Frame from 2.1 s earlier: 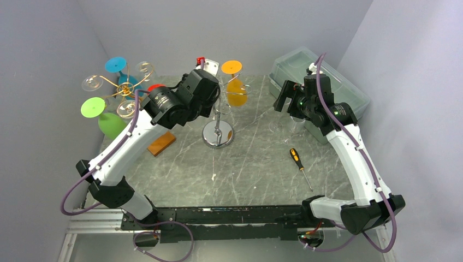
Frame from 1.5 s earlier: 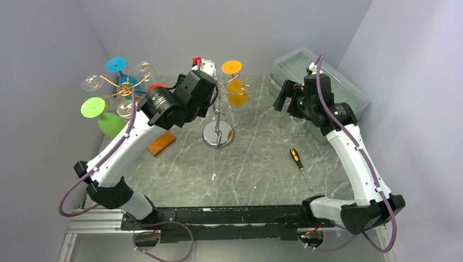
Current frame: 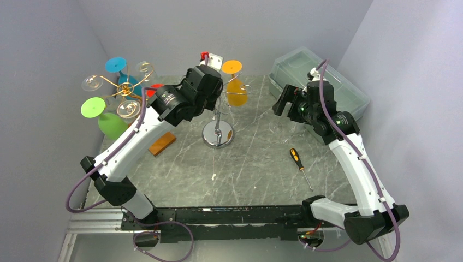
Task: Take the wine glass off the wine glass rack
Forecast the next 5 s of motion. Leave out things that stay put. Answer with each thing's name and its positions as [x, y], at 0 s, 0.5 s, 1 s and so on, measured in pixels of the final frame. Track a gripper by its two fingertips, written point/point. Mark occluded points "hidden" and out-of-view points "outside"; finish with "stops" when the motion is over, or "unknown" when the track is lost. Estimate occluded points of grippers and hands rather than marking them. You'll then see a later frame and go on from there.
clear wine glass: [205, 111] [206, 113] [206, 116] [203, 118] [203, 121] [203, 125] [205, 127] [204, 130] [206, 133] [218, 138] [250, 149]
robot's left gripper: [194, 92]/[209, 97] [198, 95]/[213, 100] [198, 100]/[213, 105] [194, 102]/[209, 105] [193, 107]/[208, 109] [190, 114]/[205, 116] [189, 117]/[204, 117] [185, 119]/[199, 117] [184, 123]/[195, 118] [187, 126]/[200, 118] [184, 122]/[204, 116]
robot's right gripper: [273, 107]/[294, 113] [265, 112]/[285, 116] [252, 121]/[269, 124] [243, 124]/[257, 127] [230, 132]/[240, 134] [220, 137]/[225, 139] [215, 136]/[215, 139] [216, 133]/[212, 135] [216, 133]/[215, 133] [223, 135]/[223, 135] [244, 145]/[245, 145]

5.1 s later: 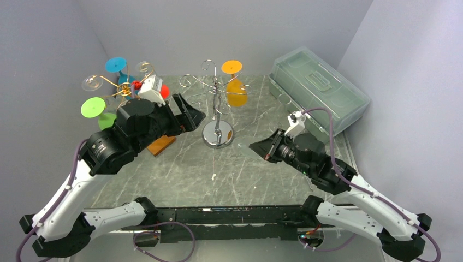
clear wine glass: [255, 151] [274, 142] stops
robot's left gripper: [183, 119]/[204, 114] [179, 104]/[204, 103] [161, 92]/[188, 90] [155, 90]/[181, 88] [156, 89]/[182, 86] [163, 87]/[188, 86] [177, 59]/[202, 59] [213, 56]/[236, 59] [218, 61]/[241, 64] [221, 64]/[243, 67] [222, 65]/[244, 67]
robot's right gripper: [251, 145]/[251, 145] [270, 142]/[270, 142] [268, 139]/[269, 139] [267, 140]/[268, 141] [265, 136]/[270, 136] [265, 128]/[275, 129] [262, 120]/[282, 123] [264, 117]/[285, 120] [265, 119]/[286, 123] stops

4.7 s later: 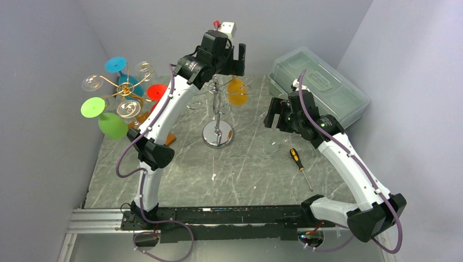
robot's left gripper: [222, 65]/[244, 68] [222, 65]/[244, 67] [224, 66]/[244, 67] [225, 66]/[242, 67] [224, 66]/[243, 67] [225, 66]/[242, 67] [228, 64]/[245, 66] [228, 64]/[245, 67] [230, 63]/[247, 65] [234, 64]/[251, 67] [232, 67]/[249, 70]

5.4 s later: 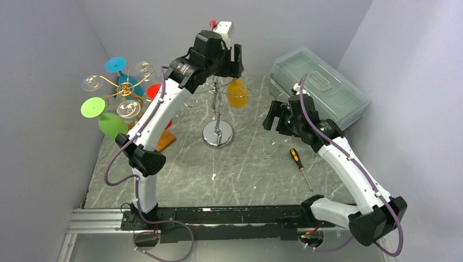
orange wine glass: [236, 86] [232, 82] [237, 74] [248, 71] [261, 70] [262, 68] [263, 71] [269, 79] [282, 95] [295, 111] [299, 148]
robot's left gripper: [225, 66]/[242, 69] [220, 62]/[238, 65] [225, 55]/[244, 57] [235, 51]/[253, 53] [243, 51]/[259, 51] [237, 47]/[250, 43] [239, 54]/[251, 47] [241, 56]/[249, 47] [231, 58]/[244, 48] [218, 63]/[235, 61] [222, 79]/[242, 83]
robot's right gripper: [264, 123]/[285, 128] [264, 123]/[284, 127] [264, 122]/[285, 126] [266, 108]/[286, 114] [278, 87]/[292, 96] [275, 87]/[283, 96] [276, 81]/[280, 86] [277, 81]/[277, 82] [282, 83]/[282, 83] [299, 110]/[300, 110] [298, 155]/[298, 155]

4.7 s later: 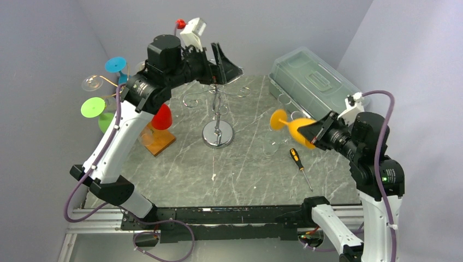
orange wine glass: [297, 129] [300, 164] [294, 162] [288, 160] stops
robot's left gripper: [222, 70]/[241, 71] [217, 82]/[237, 87] [198, 85]/[221, 91] [194, 86]/[217, 93] [192, 86]/[216, 93] [185, 83]/[211, 88] [150, 90]/[179, 90] [108, 112]/[138, 106] [113, 113]/[141, 106] [118, 112]/[139, 106] [115, 109]/[136, 102]
robot's right gripper: [299, 127]/[299, 127] [298, 160]/[298, 160] [287, 160]/[288, 160] [279, 155]/[282, 155] [275, 149]/[290, 151] [274, 126]/[295, 130] [258, 99]/[278, 102] [250, 102]/[269, 103] stops

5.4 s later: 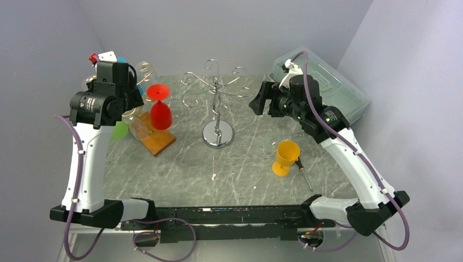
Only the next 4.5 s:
clear slender wine glass: [135, 121] [135, 122] [134, 122] [134, 120] [141, 117] [148, 120] [155, 125] [160, 129] [163, 133] [165, 135]
robot's left gripper: [112, 106]/[133, 100] [112, 103]/[133, 96] [109, 103]/[130, 97] [111, 98]/[132, 92] [119, 94]/[139, 88] [125, 100]/[146, 95] [134, 103]/[154, 99] [139, 111]/[159, 107] [148, 122]/[167, 118] [152, 126]/[170, 123]
robot's right gripper: [250, 104]/[269, 105] [250, 105]/[269, 105] [249, 105]/[268, 105] [248, 104]/[267, 105] [248, 105]/[266, 105] [244, 108]/[262, 108] [232, 120]/[249, 118] [203, 138]/[220, 128] [174, 148]/[189, 133] [160, 147]/[173, 134]

